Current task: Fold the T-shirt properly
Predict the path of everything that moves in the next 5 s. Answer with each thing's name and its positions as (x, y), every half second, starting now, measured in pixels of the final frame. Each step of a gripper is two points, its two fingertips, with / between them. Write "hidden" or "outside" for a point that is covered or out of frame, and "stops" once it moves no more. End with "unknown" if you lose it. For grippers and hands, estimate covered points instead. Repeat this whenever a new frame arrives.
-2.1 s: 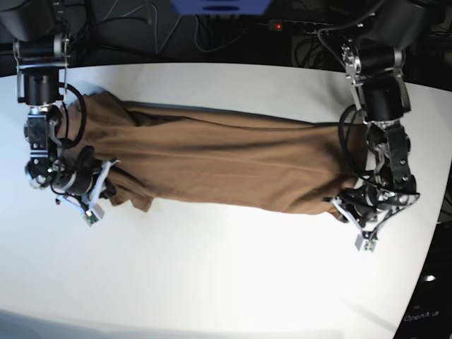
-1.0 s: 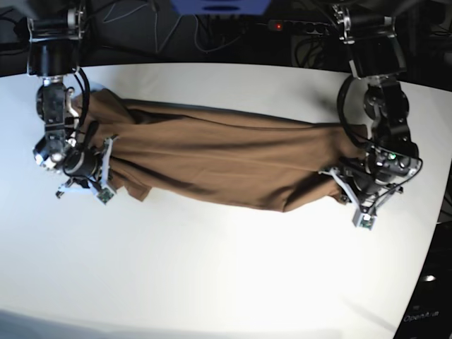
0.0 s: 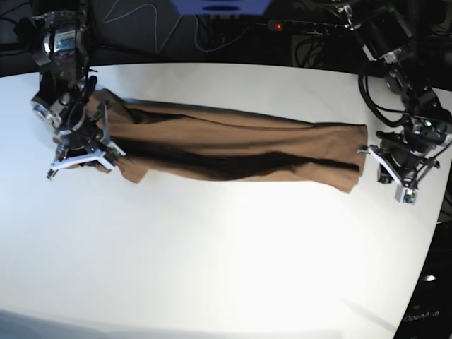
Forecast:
brown T-shirt: (210, 144) (201, 140) (195, 138) stops
robot's left gripper: (383, 176)/(380, 175) (384, 171)/(382, 170) (381, 163)/(379, 163) (394, 150)/(391, 150) (370, 194)/(368, 194) (338, 196)/(336, 196) (350, 203)/(324, 197) (334, 198)/(311, 193) (324, 201)/(322, 200) (330, 203)/(317, 201) (325, 203)/(307, 199)
robot's right gripper: (97, 164)/(96, 165) (78, 143)/(77, 144) (75, 137)/(74, 138) (81, 140)/(80, 141) (83, 140)/(81, 141) (85, 140)/(83, 141) (85, 139)/(83, 141) (85, 140)/(83, 141) (84, 146)/(82, 147) (84, 146)/(83, 147) (83, 150)/(82, 151)

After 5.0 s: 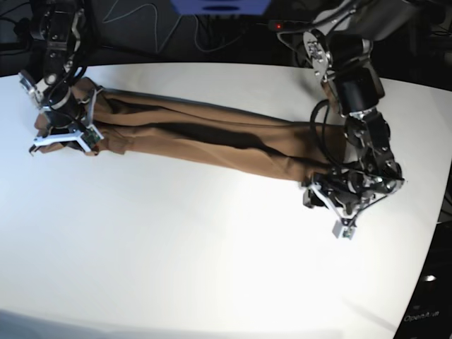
brown T-shirt: (194, 138) (194, 138) (194, 137) (194, 136) (192, 135) (185, 137) (184, 136) (181, 134) stops
robot's left gripper: (325, 203)/(307, 199) (314, 194)/(312, 194) (330, 205)/(327, 205) (335, 179)/(332, 178) (332, 154)/(329, 153) (321, 165)/(319, 165) stops
robot's right gripper: (83, 150)/(82, 151) (83, 150)/(82, 151) (84, 151)/(82, 152) (83, 157)/(82, 158) (83, 159)/(82, 160) (79, 159)/(78, 160) (90, 133)/(88, 134) (66, 122)/(65, 123) (75, 108)/(73, 109) (79, 109)/(59, 121) (57, 136)/(42, 144)

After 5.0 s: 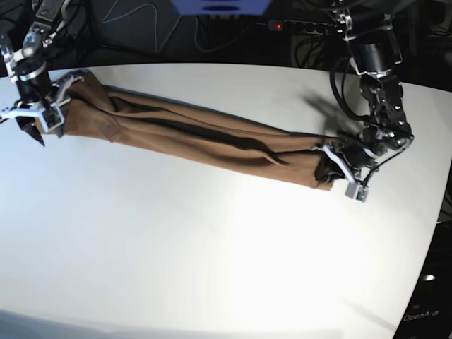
brown T-shirt: (180, 133) (180, 133) (180, 133) (184, 133) (193, 134) (198, 135) (201, 135) stops
robot's left gripper: (322, 168)/(320, 167) (323, 167)/(321, 167) (322, 168)/(320, 167) (327, 167)/(325, 166) (335, 163)/(333, 162) (343, 161)/(341, 160) (353, 160)/(351, 159) (375, 180)/(362, 174) (380, 164)/(364, 156) (396, 153)/(366, 144) (416, 164)/(384, 157)
robot's right gripper: (57, 136)/(42, 144) (50, 141)/(49, 142) (73, 128)/(72, 128) (67, 128)/(66, 128) (71, 131)/(70, 131) (74, 141)/(73, 142) stops

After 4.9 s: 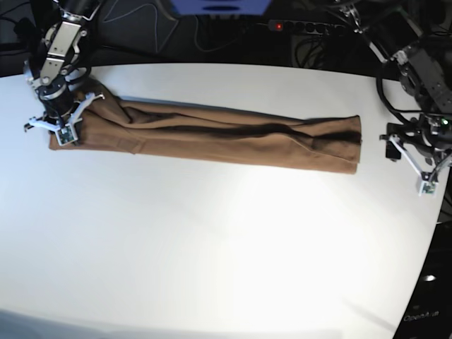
brown T-shirt: (203, 134) (202, 135) (201, 135) (201, 135) (200, 135) (197, 134) (189, 136) (171, 134) (164, 136) (157, 138) (149, 139)
robot's left gripper: (424, 158)/(392, 152) (382, 145)/(354, 141) (377, 150)/(349, 147) (364, 157)/(339, 157) (346, 154)/(341, 154) (336, 155)/(332, 155) (323, 173)/(319, 172) (276, 170)/(272, 168) (280, 172)/(276, 170) (222, 184)/(218, 182) (195, 182)/(192, 179)

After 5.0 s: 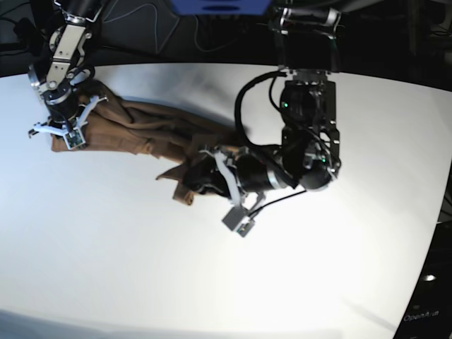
robot's left gripper: (195, 182)/(192, 179) (178, 171)/(175, 169) (186, 170)/(163, 154) (218, 181)/(197, 169) (211, 164)/(204, 161) (220, 146)/(214, 144) (225, 147)/(219, 144) (217, 139)/(213, 137) (223, 129)/(221, 128) (225, 120)/(223, 120) (211, 159)/(210, 158)
robot's right gripper: (84, 143)/(83, 143) (84, 143)/(83, 143) (84, 142)/(83, 143) (84, 142)/(83, 143) (85, 142)/(84, 143) (84, 142)/(83, 143) (76, 147)/(75, 147) (53, 170)/(52, 171) (32, 158)/(31, 159) (24, 149)/(23, 148) (26, 146)/(24, 146)

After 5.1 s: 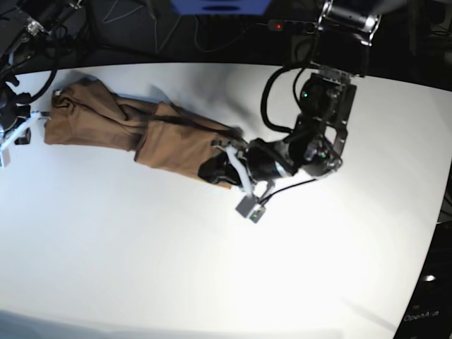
brown T-shirt: (146, 134) (146, 134) (147, 133) (146, 132) (148, 130) (152, 127) (153, 126) (154, 126) (157, 126) (157, 129) (157, 131)
robot's left gripper: (206, 172)/(204, 171) (192, 167)/(191, 166) (201, 161)/(200, 160) (200, 158)/(199, 157) (202, 154)/(201, 153) (222, 142)/(221, 141) (227, 141)/(226, 141) (227, 141)/(226, 141) (227, 142)/(227, 141) (227, 142)/(227, 141) (234, 141)/(233, 141)
robot's right gripper: (28, 142)/(23, 142) (29, 139)/(21, 139) (51, 140)/(44, 140) (66, 144)/(50, 146) (52, 132)/(40, 131) (49, 134)/(36, 133) (59, 123)/(48, 120) (69, 114)/(52, 110) (94, 119)/(77, 115) (94, 113)/(92, 113) (90, 139)/(87, 140)

